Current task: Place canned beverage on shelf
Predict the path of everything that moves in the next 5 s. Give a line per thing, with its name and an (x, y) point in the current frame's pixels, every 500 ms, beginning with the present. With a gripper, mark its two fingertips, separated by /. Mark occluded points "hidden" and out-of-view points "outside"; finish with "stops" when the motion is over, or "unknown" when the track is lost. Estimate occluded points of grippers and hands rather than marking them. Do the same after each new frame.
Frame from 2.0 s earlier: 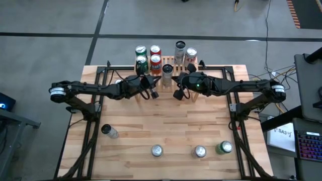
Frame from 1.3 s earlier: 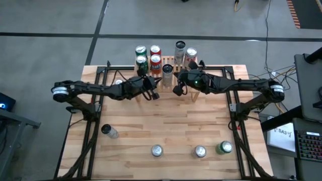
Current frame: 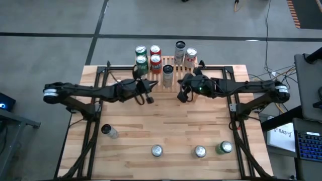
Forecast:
robot's left gripper: (158, 82)/(158, 82) (146, 101)/(146, 101) (145, 114)/(145, 114) stops
robot's right gripper: (177, 81)/(177, 81) (170, 99)/(170, 99) (172, 125)/(172, 125) (197, 139)/(197, 139) (202, 146)/(202, 146) (201, 145)/(202, 145) (198, 146)/(201, 144) (195, 154)/(206, 147) (195, 154)/(207, 148) (195, 155)/(205, 148) (196, 156)/(205, 150)

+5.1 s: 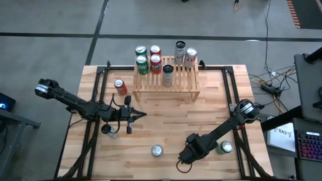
silver soda can: hidden hidden hidden hidden (173, 104) (175, 88) (189, 81) (191, 77) (191, 75) stops
robot's left gripper: (147, 114)/(147, 114) (147, 115)/(147, 115) (147, 115)/(147, 115) (147, 115)/(147, 115) (146, 112)/(146, 112) (146, 112)/(146, 112) (145, 109)/(145, 109) stops
robot's right gripper: (197, 156)/(205, 150) (193, 154)/(201, 149) (182, 145)/(189, 139) (170, 130)/(176, 121) (175, 107)/(180, 98) (177, 92)/(180, 83) (190, 87)/(194, 77) (193, 83)/(197, 74) stops

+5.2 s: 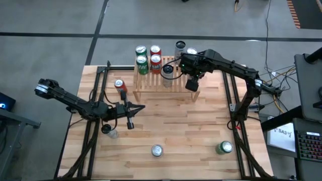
robot's right gripper: (191, 83)/(194, 72) (190, 81)/(193, 71) (190, 80)/(194, 70) (188, 79)/(193, 69) (188, 77)/(194, 67) (186, 77)/(191, 67) (186, 77)/(191, 67) (185, 77)/(191, 67) stops

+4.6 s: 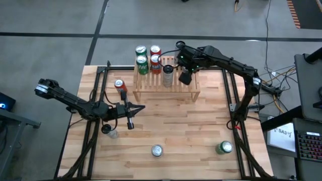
robot's right gripper: (183, 77)/(188, 67) (183, 76)/(188, 67) (182, 73)/(187, 64) (182, 75)/(188, 66) (182, 75)/(188, 66) (182, 75)/(188, 66) (182, 76)/(188, 67) (182, 74)/(189, 65) (181, 63)/(189, 53) (182, 69)/(187, 61) (182, 67)/(183, 66)

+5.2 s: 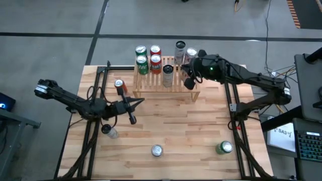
robot's left gripper: (145, 99)/(145, 99) (144, 92)/(144, 92) (145, 96)/(145, 96) stops
robot's right gripper: (181, 67)/(181, 66) (178, 71)/(178, 71) (183, 66)/(183, 66) (190, 63)/(190, 63) (190, 64)/(191, 64) (191, 65)/(191, 64) (190, 66)/(190, 66) (191, 64)/(191, 64) (185, 67)/(185, 67) (188, 65)/(188, 65) (187, 63)/(187, 63)

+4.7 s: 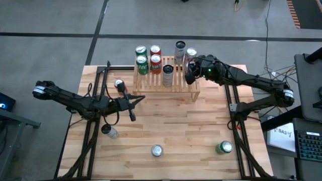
robot's right gripper: (188, 65)/(188, 64) (184, 65)/(184, 65) (187, 70)/(187, 70) (188, 69)/(189, 69) (188, 70)/(188, 70) (188, 69)/(188, 69) (182, 70)/(182, 70) (185, 68)/(185, 68) (185, 67)/(185, 67) (184, 71)/(184, 71) (191, 73)/(191, 73)

